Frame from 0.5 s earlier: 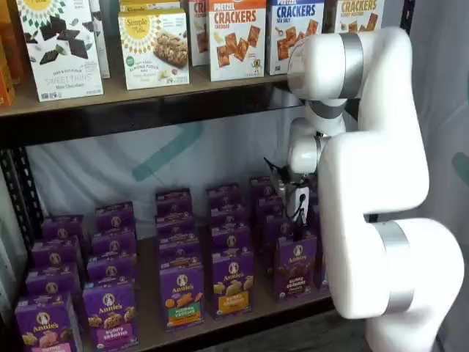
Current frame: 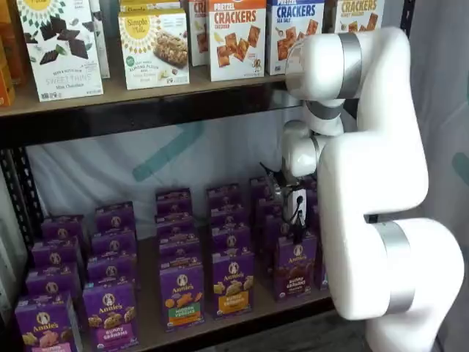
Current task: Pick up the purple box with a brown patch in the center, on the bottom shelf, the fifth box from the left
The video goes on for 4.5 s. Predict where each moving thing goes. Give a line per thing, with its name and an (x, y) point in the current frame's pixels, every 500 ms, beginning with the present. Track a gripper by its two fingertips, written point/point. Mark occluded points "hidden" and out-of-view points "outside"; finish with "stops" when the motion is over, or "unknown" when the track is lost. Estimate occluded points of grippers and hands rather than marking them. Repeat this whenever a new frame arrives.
robot gripper: (298, 244)/(292, 232) (298, 249)/(292, 238) (299, 254)/(292, 243) (299, 258)/(293, 247) (299, 257)/(294, 249) (298, 256)/(295, 250) (297, 255)/(294, 250) (297, 255)/(293, 249) (298, 255)/(294, 249) (296, 263)/(292, 256)

